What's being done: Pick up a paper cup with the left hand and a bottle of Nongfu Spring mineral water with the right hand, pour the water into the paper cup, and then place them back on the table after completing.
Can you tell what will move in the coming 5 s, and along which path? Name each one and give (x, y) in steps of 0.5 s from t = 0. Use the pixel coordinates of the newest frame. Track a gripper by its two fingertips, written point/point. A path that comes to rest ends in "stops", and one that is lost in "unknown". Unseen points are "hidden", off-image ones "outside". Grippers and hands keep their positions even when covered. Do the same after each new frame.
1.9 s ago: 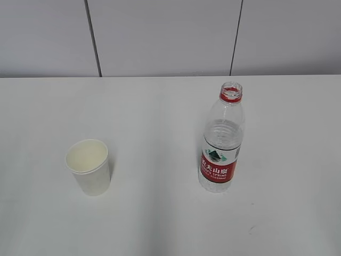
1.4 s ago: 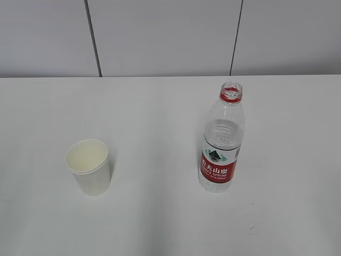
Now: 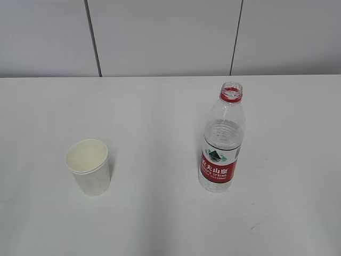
robot's left gripper: outside outside outside outside outside outside outside/(10, 130) (24, 161)/(49, 168) (63, 175)/(82, 190) (76, 175)/(98, 192) (79, 184)/(100, 201)
robot's right gripper: outside outside outside outside outside outside (336, 120)/outside (334, 121)/outside stops

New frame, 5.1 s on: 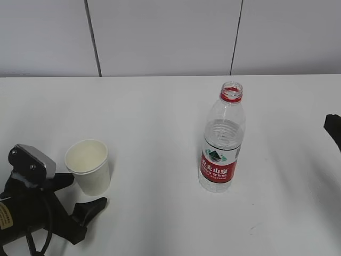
white paper cup: (90, 167) (90, 167) (94, 169) (95, 165) (96, 164) (96, 164) (98, 166) (101, 172) (103, 176) (112, 174) (127, 167)
clear water bottle with red label: (222, 141) (222, 141) (222, 141) (222, 141) (222, 141) (222, 141) (222, 141) (221, 140) (220, 142) (219, 136) (219, 122)
robot's left gripper: (79, 184)/(100, 201) (89, 168)/(109, 184) (96, 172)/(110, 184) (98, 169)/(112, 182) (99, 166)/(113, 178) (99, 166)/(113, 178) (101, 168)/(115, 180) (106, 173)/(119, 186) (109, 176)/(121, 189) (105, 173)/(118, 187) (115, 167)/(126, 181)
robot's right gripper: (332, 119)/outside (332, 119)/outside (325, 123)/outside (274, 145)/(301, 133) (242, 167)/(263, 152) (226, 172)/(245, 156) (215, 165)/(232, 147) (210, 157)/(225, 137) (202, 161)/(215, 144) (205, 156)/(215, 143) (212, 141)/(223, 128)

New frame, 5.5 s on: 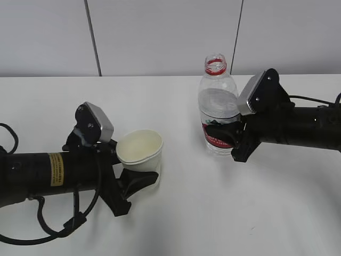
white paper cup: (141, 160) (150, 162) (158, 165) (171, 175) (176, 179) (177, 184) (178, 188) (179, 191) (179, 193) (179, 194) (180, 197)
clear water bottle with red label: (219, 108) (215, 104) (211, 102) (206, 102) (203, 105) (202, 104) (201, 104) (200, 104) (199, 105) stops
robot's left gripper: (143, 160)/(153, 176) (158, 159)/(168, 176) (160, 164)/(169, 182) (176, 177)/(184, 200) (178, 179)/(186, 202) (179, 181)/(186, 204) (181, 188)/(187, 213) (183, 192)/(187, 218) (183, 192)/(187, 218) (183, 192)/(187, 218) (185, 196)/(188, 223)
robot's right gripper: (210, 125)/(219, 111) (209, 112)/(217, 96) (208, 114)/(212, 95) (200, 110)/(202, 90) (201, 110)/(200, 89) (199, 105)/(198, 85) (200, 104)/(198, 83) (198, 100)/(196, 80) (196, 98)/(193, 78) stops

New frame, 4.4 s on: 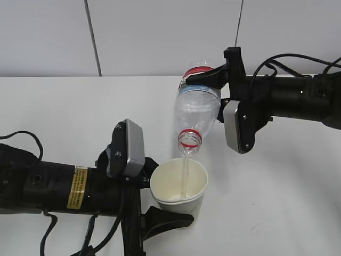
white paper cup: (179, 193) (180, 197) (180, 197) (180, 197) (180, 197) (180, 197) (180, 195) (179, 191) (174, 181) (152, 153) (123, 124)
clear water bottle with red label: (198, 106) (197, 106) (196, 105) (196, 104) (196, 104) (196, 104) (195, 102) (195, 99) (197, 93) (206, 76) (215, 75)
robot's left gripper: (183, 192)/(187, 218) (185, 195)/(188, 223) (185, 196)/(188, 223) (185, 196)/(188, 223) (185, 196)/(188, 223) (185, 196)/(188, 223) (185, 196)/(188, 223) (184, 196)/(188, 224) (182, 185)/(188, 210) (159, 151)/(168, 169) (123, 127)/(135, 139)
robot's right gripper: (195, 96)/(193, 77) (196, 96)/(193, 77) (194, 94)/(191, 75) (194, 93)/(191, 74) (194, 92)/(191, 73) (194, 92)/(191, 73) (194, 91)/(191, 72) (194, 91)/(191, 72) (192, 93)/(193, 71) (194, 81)/(204, 64) (206, 91)/(218, 83)

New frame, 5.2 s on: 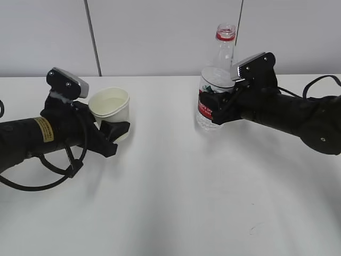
white paper cup: (111, 115) (113, 127) (115, 132) (118, 137) (121, 141) stops
clear water bottle with red label: (217, 80) (219, 97) (219, 103) (219, 106) (220, 109) (218, 111) (217, 114) stops
robot's left gripper: (114, 117)/(127, 127) (116, 129)/(128, 139) (119, 140)/(131, 150) (122, 143)/(134, 153) (123, 143)/(134, 153) (122, 143)/(135, 153) (120, 146)/(135, 159) (102, 152)/(118, 168) (86, 152)/(104, 168) (81, 152)/(100, 165) (62, 143)/(84, 150)
robot's right gripper: (206, 95)/(218, 88) (206, 106)/(218, 99) (208, 117)/(221, 110) (208, 118)/(220, 111) (208, 120)/(220, 113) (205, 124)/(221, 115) (204, 132)/(223, 120) (208, 140)/(227, 128) (215, 153)/(235, 140) (238, 148)/(259, 138) (257, 136)/(281, 131)

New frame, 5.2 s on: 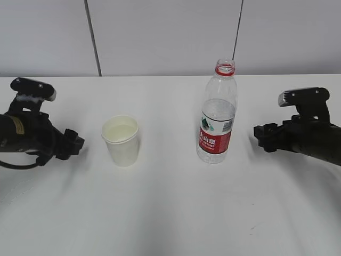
robot's left gripper: (58, 136)/(80, 143) (38, 124)/(62, 130) (11, 135)/(40, 141) (16, 139)/(44, 143) outside/(19, 149) outside outside outside stops
robot's right gripper: (259, 132)/(283, 127) (280, 119)/(307, 115) (298, 110)/(328, 108) (296, 112)/(326, 109) (310, 130)/outside outside outside outside stops

